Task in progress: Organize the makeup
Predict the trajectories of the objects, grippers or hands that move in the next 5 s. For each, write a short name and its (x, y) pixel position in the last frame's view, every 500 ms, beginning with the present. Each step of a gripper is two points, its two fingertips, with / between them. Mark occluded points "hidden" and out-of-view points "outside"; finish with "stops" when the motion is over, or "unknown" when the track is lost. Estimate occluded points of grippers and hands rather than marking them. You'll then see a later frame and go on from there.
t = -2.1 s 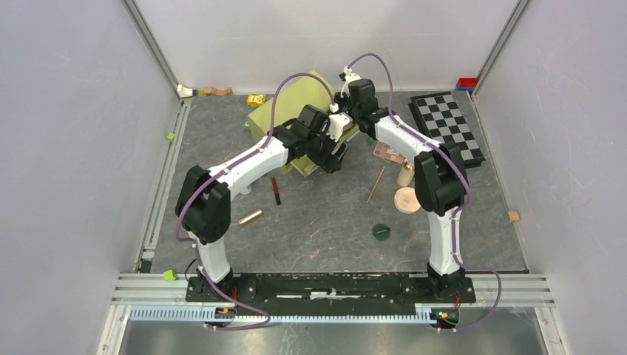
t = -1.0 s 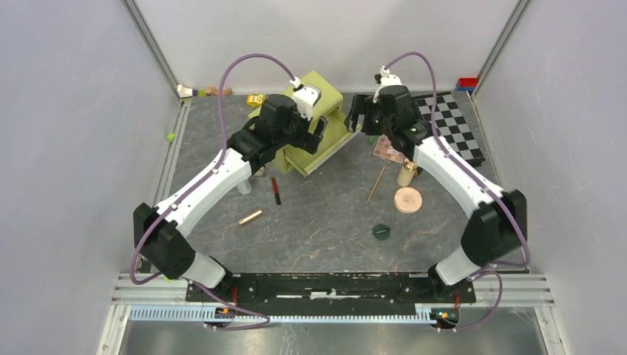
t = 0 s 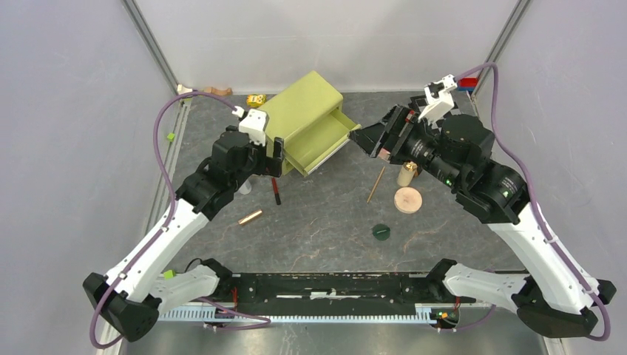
robot's left gripper: (253, 147)/(282, 155) (248, 158)/(278, 166) (238, 165)/(269, 171) (236, 167)/(267, 173) (218, 167)/(251, 169) (209, 166)/(242, 166) stops
robot's right gripper: (350, 132)/(373, 136) (349, 137)/(370, 139) (367, 178)/(396, 174) (368, 190)/(397, 184) (326, 160)/(343, 152) (300, 145)/(311, 138) (289, 144)/(300, 137) (298, 150)/(311, 141) (343, 156)/(364, 149) (363, 181)/(382, 177) (368, 184)/(380, 184)

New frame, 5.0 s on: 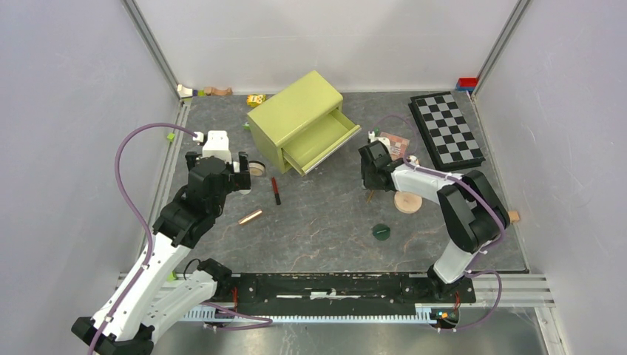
thin wooden makeup pencil: (376, 183) (375, 183) (377, 182) (367, 155) (332, 141) (318, 135) (311, 141) stops
robot's right gripper: (368, 184)/(380, 184) (371, 182)/(375, 182) (376, 180)/(376, 180) (370, 151)/(370, 151) (327, 139)/(327, 139) (319, 130)/(321, 133) (320, 130)/(325, 133) (352, 148)/(362, 147) (376, 188)/(386, 186) (383, 212)/(392, 211) (379, 230)/(388, 229)

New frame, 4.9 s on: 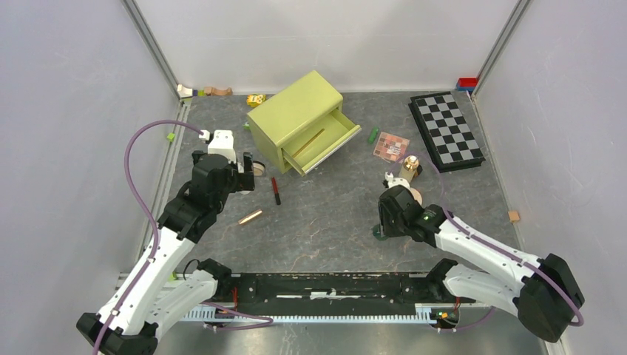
dark green round compact: (381, 231) (381, 231) (381, 231) (379, 221) (361, 201) (330, 174) (304, 152) (305, 157) stops
robot's right gripper: (380, 229)/(388, 228) (380, 232)/(389, 232) (383, 232)/(385, 232) (384, 224)/(384, 224) (361, 188)/(361, 188) (320, 144)/(320, 144) (302, 143)/(307, 141) (335, 151)/(342, 149) (383, 194)/(391, 194) (411, 205)/(423, 210) (417, 209)/(425, 216)

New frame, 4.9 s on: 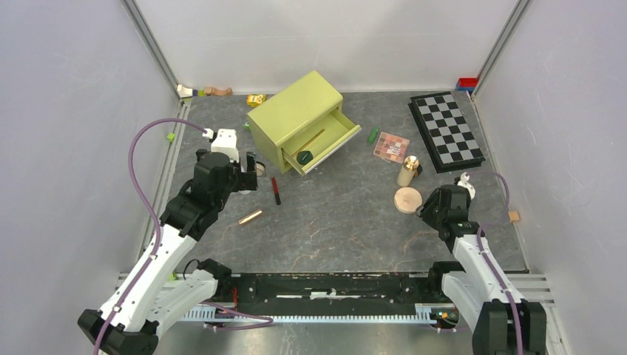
peach round powder puff: (408, 200) (408, 200) (408, 200) (409, 200) (425, 193) (441, 153) (383, 127) (323, 138) (316, 138) (314, 142) (306, 147)
robot's right gripper: (417, 209)/(426, 215) (417, 203)/(424, 209) (418, 204)/(423, 209) (419, 205)/(419, 205) (435, 194)/(435, 194) (466, 148)/(466, 148) (395, 128)/(395, 128) (333, 131)/(333, 131) (328, 133)/(328, 133) (326, 137)/(326, 137) (313, 136)/(313, 136)

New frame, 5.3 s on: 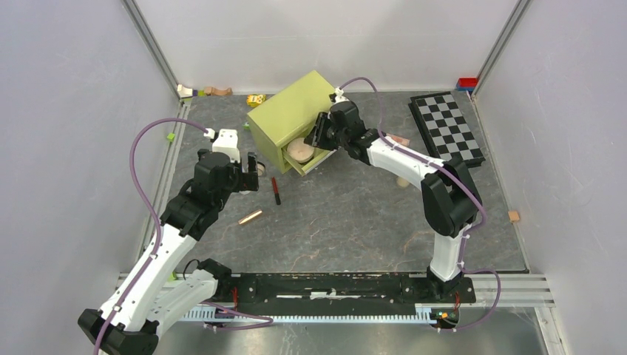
small brown and black makeup brush: hidden (418, 172) (418, 172) (418, 172) (418, 172) (418, 172) (419, 170) (426, 161) (401, 149) (365, 137) (333, 129)
robot's right gripper: (306, 140)/(313, 141) (326, 119)/(334, 120) (421, 127)/(430, 131) (419, 159)/(436, 168) (414, 164)/(432, 175) (413, 163)/(430, 174) (413, 167)/(422, 172) (421, 161)/(429, 166) (435, 118)/(444, 123) (348, 121)/(357, 123) (329, 121)/(339, 123)

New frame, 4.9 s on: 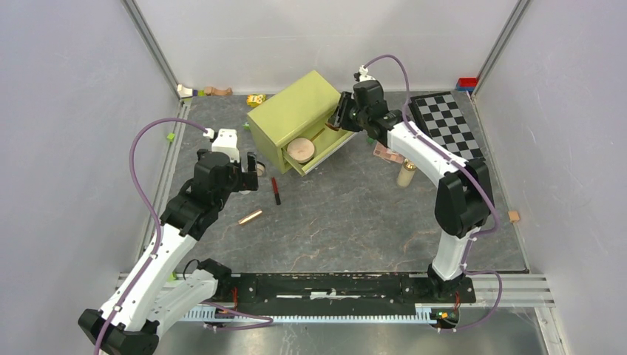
small brown and black makeup brush: (333, 126) (324, 145) stops
robot's right gripper: (331, 121)/(339, 122) (321, 119)/(340, 122) (337, 110)/(358, 109) (359, 132)/(377, 132) (350, 152)/(367, 149) (344, 159)/(361, 156) (341, 158)/(356, 158) (337, 156)/(351, 158) (333, 159)/(347, 164) stops

